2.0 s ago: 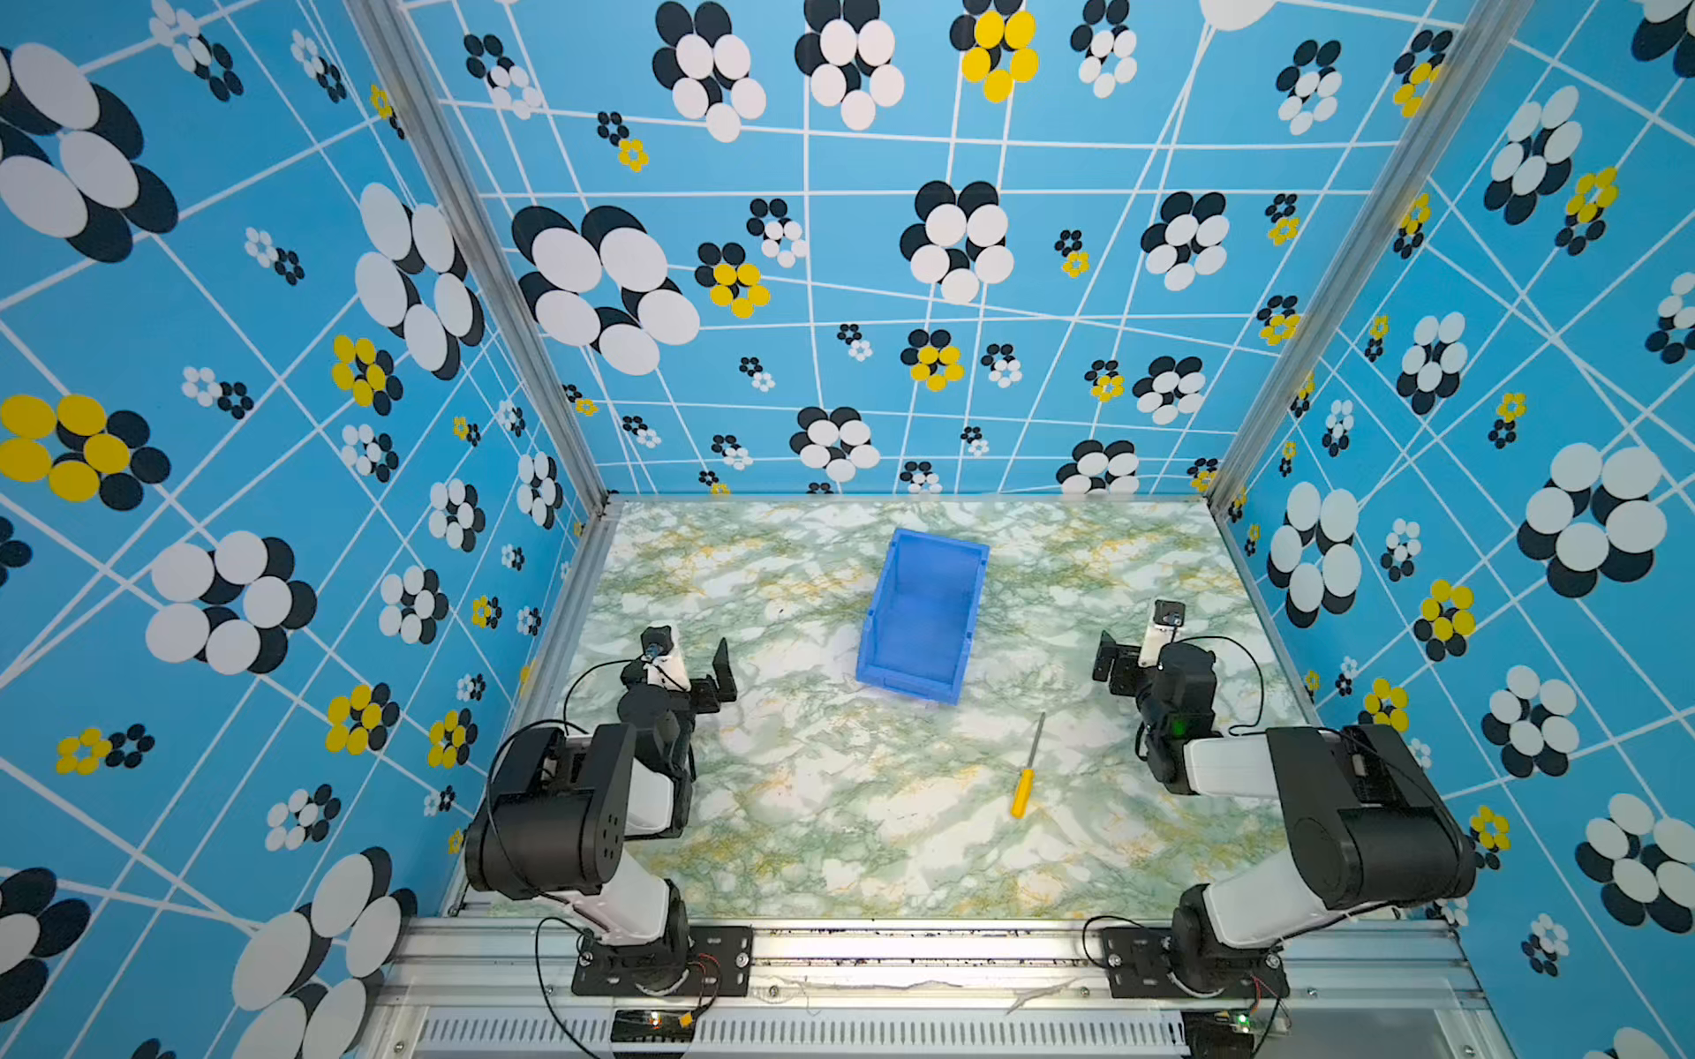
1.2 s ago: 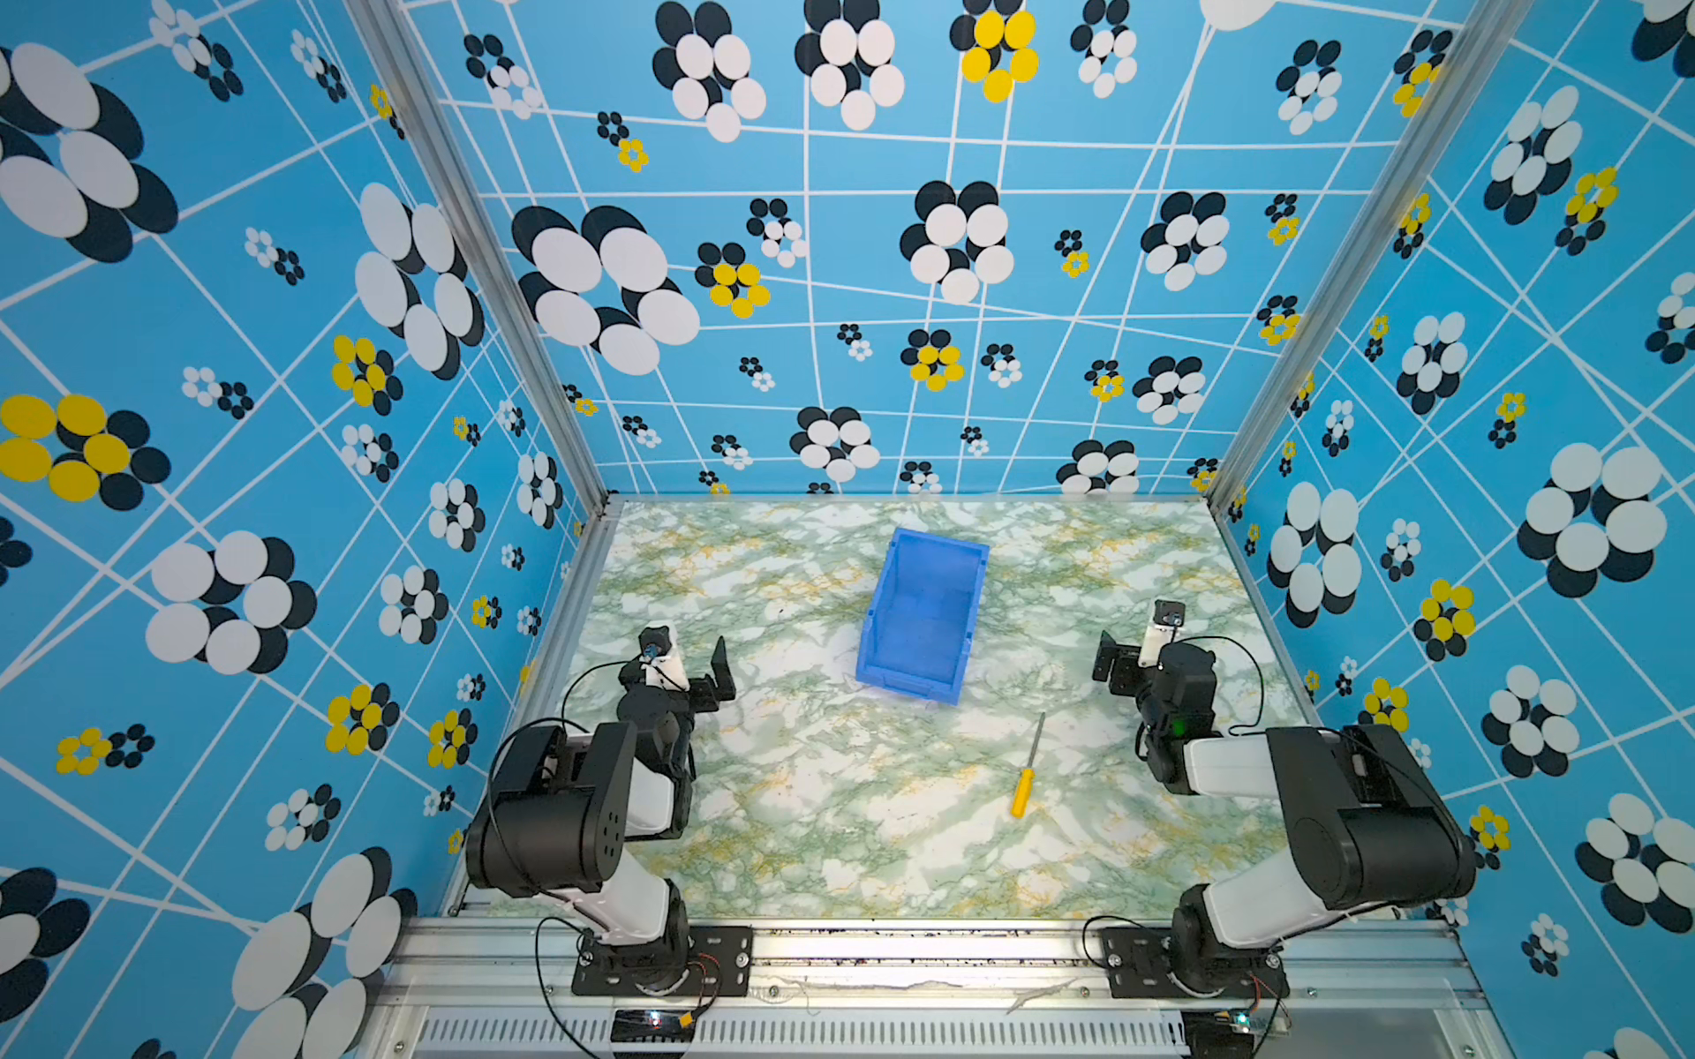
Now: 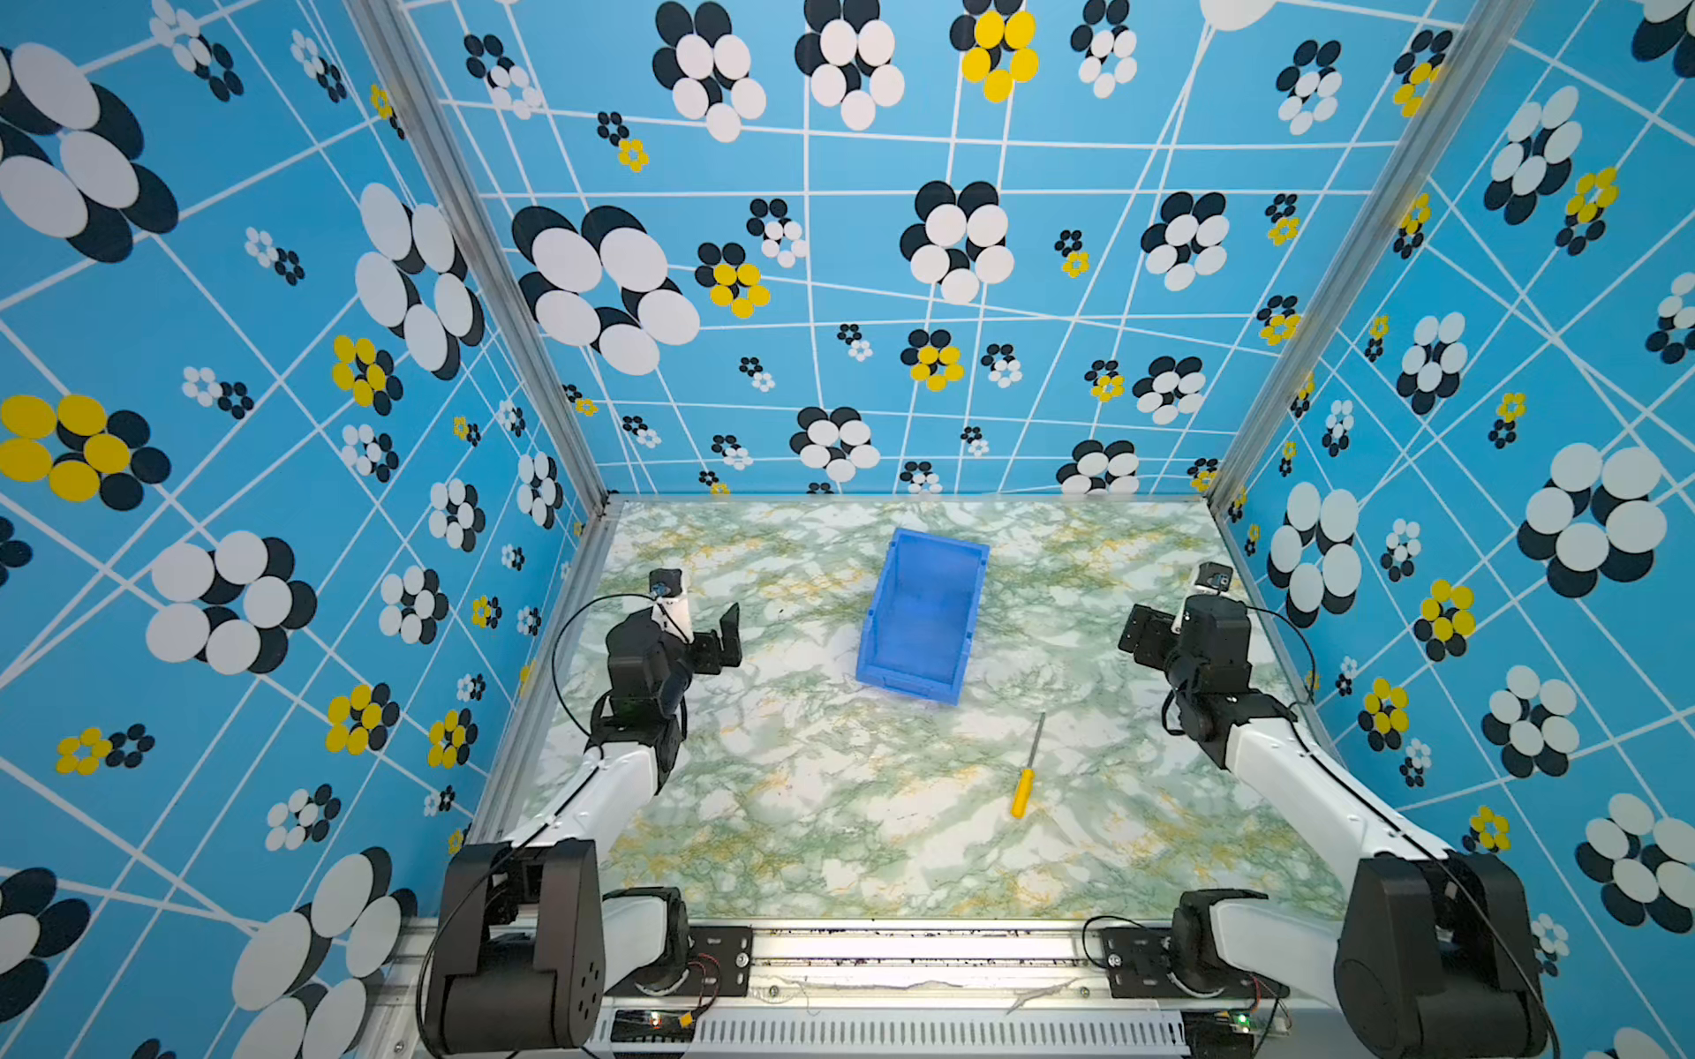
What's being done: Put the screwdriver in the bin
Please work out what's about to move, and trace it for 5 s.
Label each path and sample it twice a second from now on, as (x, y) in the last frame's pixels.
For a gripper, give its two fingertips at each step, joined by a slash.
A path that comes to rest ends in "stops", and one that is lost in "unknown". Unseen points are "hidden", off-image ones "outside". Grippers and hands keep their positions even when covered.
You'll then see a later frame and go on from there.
yellow-handled screwdriver: (1028, 770) (1028, 770) (1028, 770) (1028, 770) (1028, 770) (1033, 773) hidden hidden hidden (922, 601) (918, 611)
left gripper: (660, 617)/(736, 609) (686, 627)/(757, 635) (704, 649)/(773, 667) (711, 653)/(778, 672) (719, 656)/(785, 675) (728, 659)/(795, 678) (728, 659)/(795, 678) (730, 663)/(796, 682) (750, 683)/(810, 710) stops
right gripper: (1131, 617)/(1205, 630) (1102, 686)/(1171, 691) (1043, 755)/(1107, 755) (1008, 774)/(1070, 774) (1005, 783)/(1056, 783) (1023, 786)/(1044, 786) (1028, 788)/(1049, 788) (1027, 761)/(1048, 761) (974, 665)/(995, 665) (924, 627)/(945, 627) (907, 627)/(928, 627)

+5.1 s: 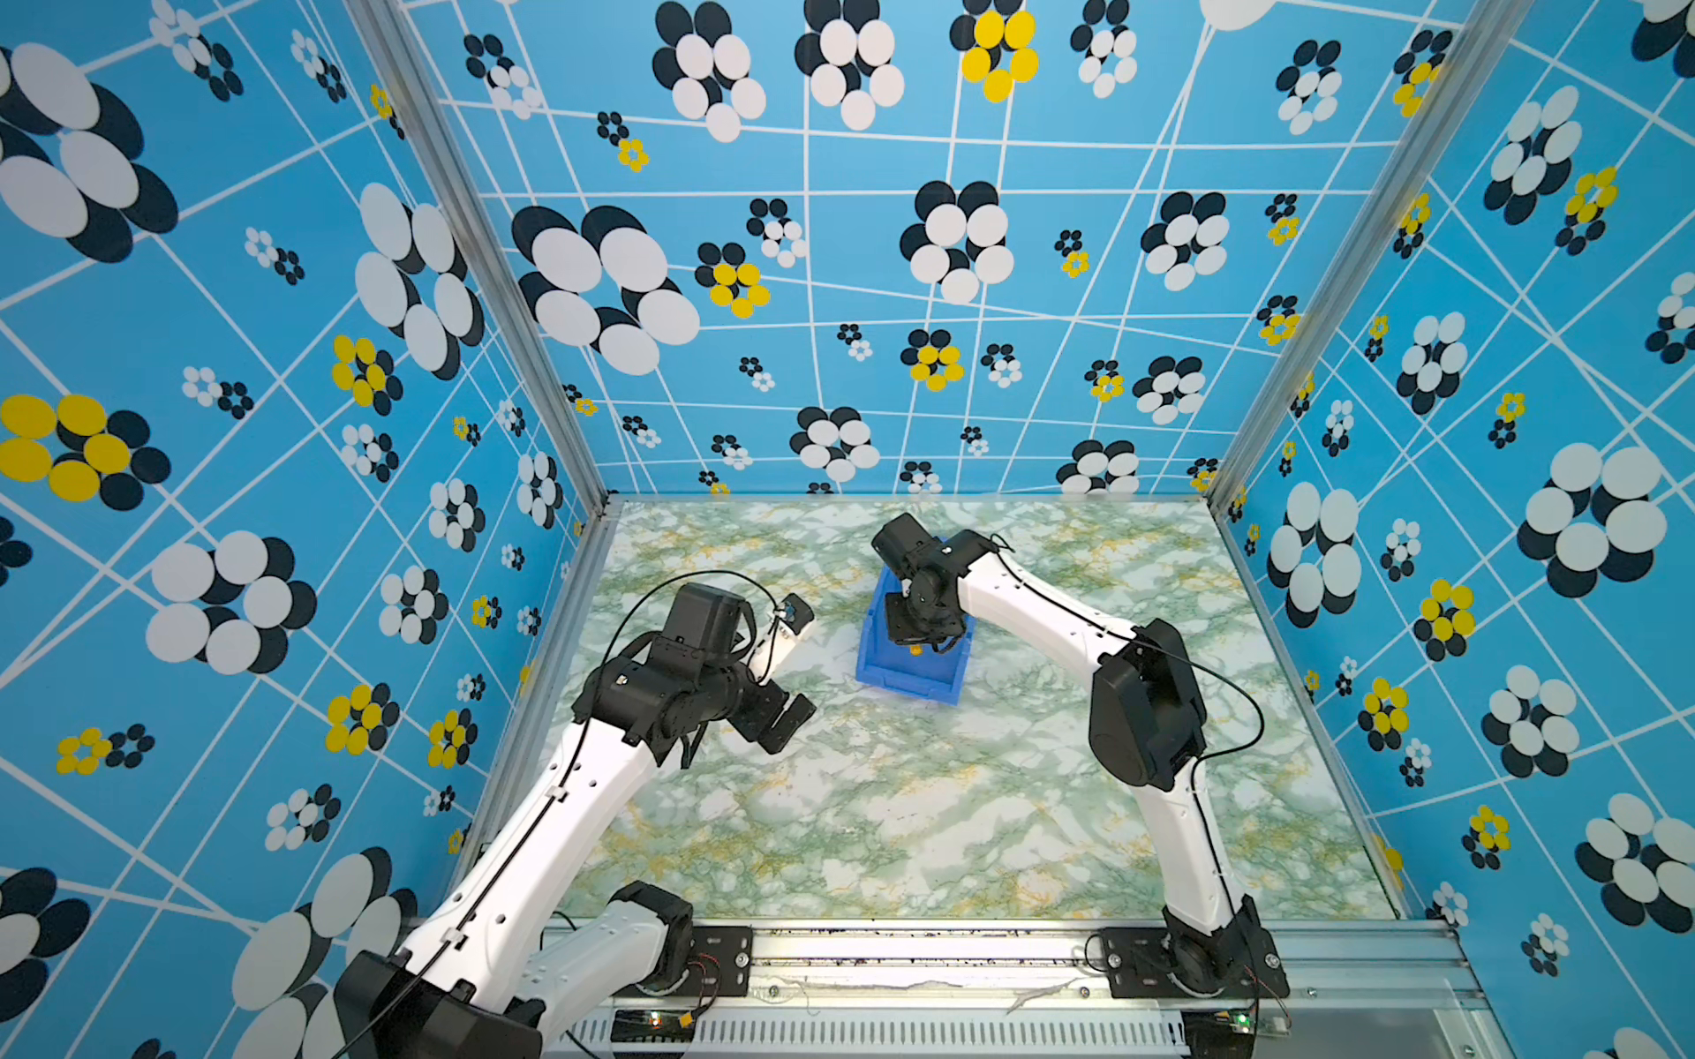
left gripper: (750, 683)/(810, 710) (750, 683)/(810, 710) (750, 683)/(810, 710) (750, 683)/(811, 709) (750, 681)/(813, 707) (753, 666)/(816, 692) (739, 637)/(807, 655) (676, 619)/(748, 618) (655, 639)/(727, 633) (659, 659)/(731, 650) (657, 654)/(731, 643)
right gripper: (906, 630)/(927, 630) (905, 639)/(927, 639) (896, 643)/(926, 643) (888, 636)/(939, 639) (889, 613)/(944, 615) (950, 626)/(1012, 627) (1021, 665)/(1089, 668) (1074, 636)/(1148, 645) (1110, 638)/(1183, 653) (1126, 650)/(1197, 668) (1110, 641)/(1181, 657)

